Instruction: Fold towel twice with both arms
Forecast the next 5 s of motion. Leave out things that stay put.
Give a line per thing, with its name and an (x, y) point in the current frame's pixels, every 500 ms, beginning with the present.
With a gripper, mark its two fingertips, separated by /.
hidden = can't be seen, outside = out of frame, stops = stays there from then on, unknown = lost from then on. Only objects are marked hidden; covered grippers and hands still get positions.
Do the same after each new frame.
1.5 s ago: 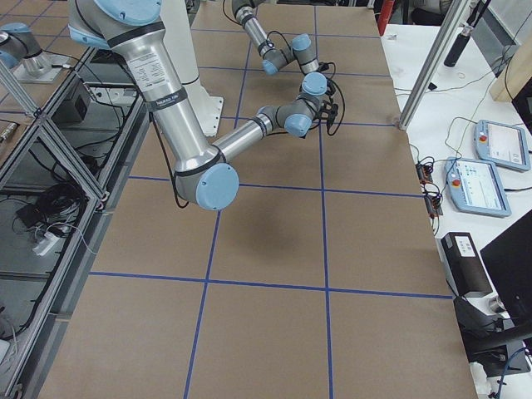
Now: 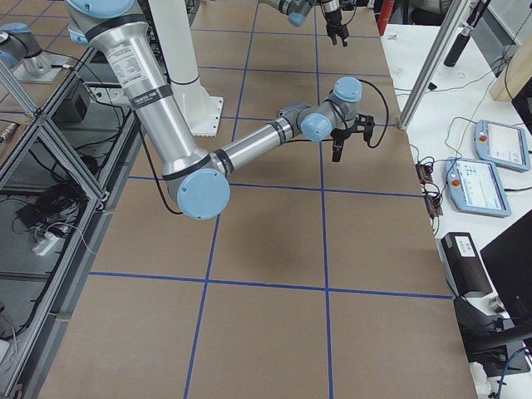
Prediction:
robot's left gripper: (335, 35)/(343, 38) (330, 6)/(331, 15) outside/(315, 1) outside/(302, 1) outside outside stops
robot's right gripper: (339, 145)/(337, 164) (333, 182)/(337, 203) (321, 210)/(324, 236) (309, 227)/(310, 254) (302, 234)/(301, 262) (298, 240)/(296, 268) (289, 249)/(285, 278) (282, 259)/(279, 289) (288, 257)/(288, 287) (290, 254)/(290, 285) (292, 254)/(292, 284)

